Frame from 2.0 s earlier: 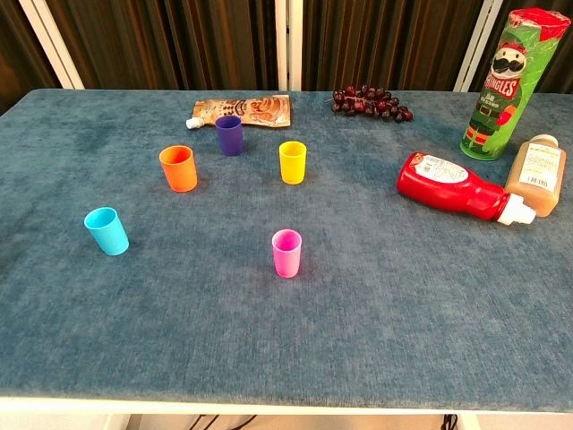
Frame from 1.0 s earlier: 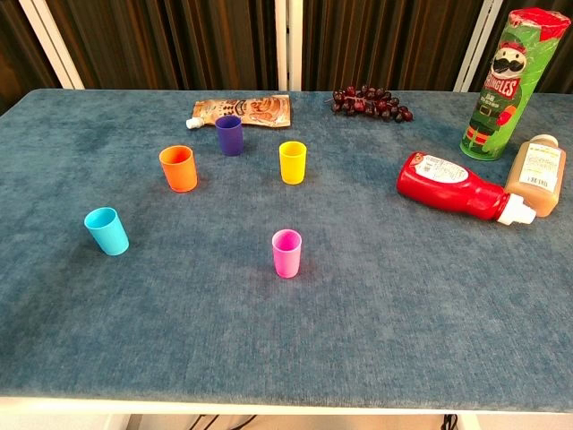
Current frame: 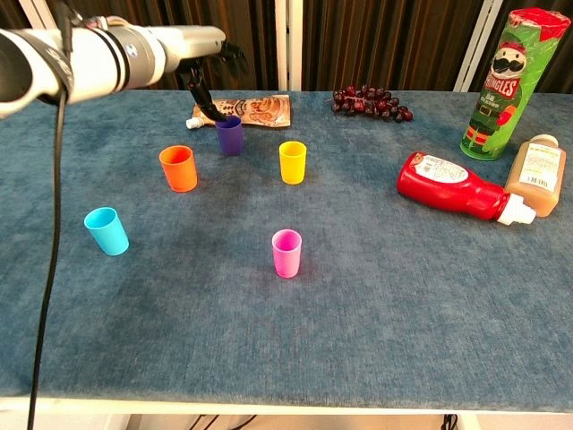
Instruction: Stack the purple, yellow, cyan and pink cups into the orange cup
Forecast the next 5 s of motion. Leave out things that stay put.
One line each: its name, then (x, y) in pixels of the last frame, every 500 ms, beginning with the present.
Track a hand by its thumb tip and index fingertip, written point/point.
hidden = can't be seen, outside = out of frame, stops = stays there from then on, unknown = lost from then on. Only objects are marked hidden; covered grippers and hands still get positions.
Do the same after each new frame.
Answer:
purple cup: (230, 135) (230, 135) (231, 135) (242, 105) (179, 121) (171, 140) (178, 168) stops
five-fingered robot hand: (224, 118)/(245, 70) (227, 139)/(243, 111) (230, 140)/(241, 114) (241, 111)/(251, 77) (177, 128)/(191, 99) (169, 142)/(185, 112) (175, 150)/(202, 107) (234, 140)/(263, 91) (260, 172)/(287, 127) (287, 180)/(311, 143) (291, 171)/(304, 144)

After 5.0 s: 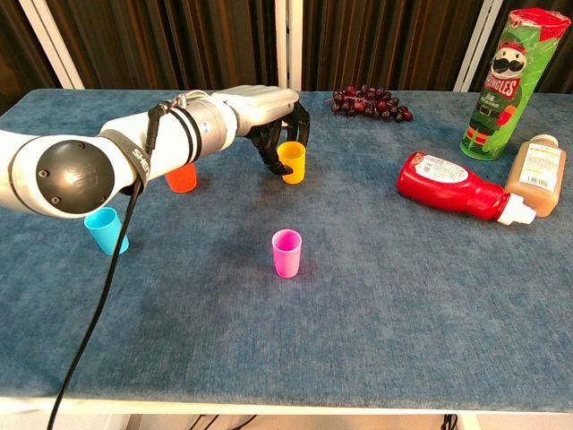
yellow cup: (292, 162) (286, 130) (180, 106) (160, 126) (172, 146) (178, 166) stops
cyan cup: (107, 231) (107, 231) (107, 231) (107, 231) (107, 231) (107, 231) (107, 231) (107, 231) (108, 230) (113, 207) (135, 121)
five-fingered robot hand: (291, 171)/(304, 144) (286, 140)/(296, 108) (179, 116)/(191, 82) (162, 135)/(170, 105) (170, 150)/(181, 116) (142, 155)/(169, 100) (67, 198)/(102, 138) (92, 244)/(121, 194) (106, 244)/(123, 212) (117, 218)/(125, 190) (140, 129)/(144, 101)

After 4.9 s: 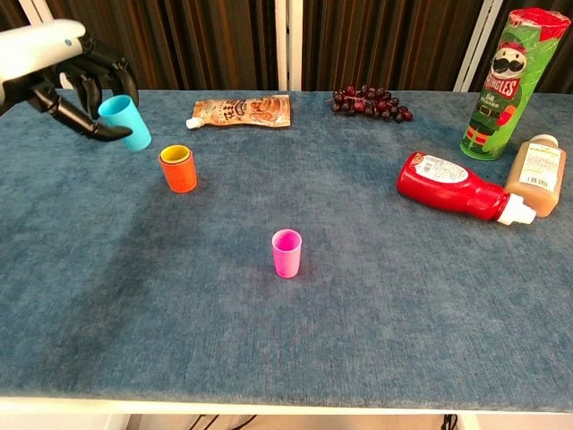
cyan cup: (125, 123) (172, 112) (167, 139) (175, 158) hidden (177, 165) (177, 165) hidden (177, 165) stops
pink cup: (286, 253) (286, 253) (286, 253) (286, 253) (286, 253) (286, 253) (286, 253) (288, 229) (207, 143) (162, 128) (164, 138)
five-fingered robot hand: (131, 132)/(135, 103) (178, 118)/(180, 90) (173, 146)/(175, 120) (188, 149)/(205, 97) (231, 208)/(264, 149) (276, 265)/(311, 219) (282, 268)/(304, 237) (290, 240)/(303, 212) (211, 148)/(217, 122) (167, 131)/(169, 107) (169, 140)/(171, 117)

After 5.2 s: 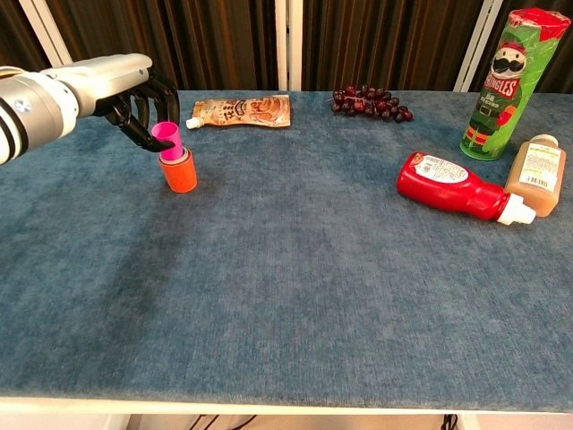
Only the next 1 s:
pink cup: (168, 142) (177, 164) (177, 164)
five-fingered robot hand: (174, 144)/(176, 122) (148, 122)/(169, 31) outside

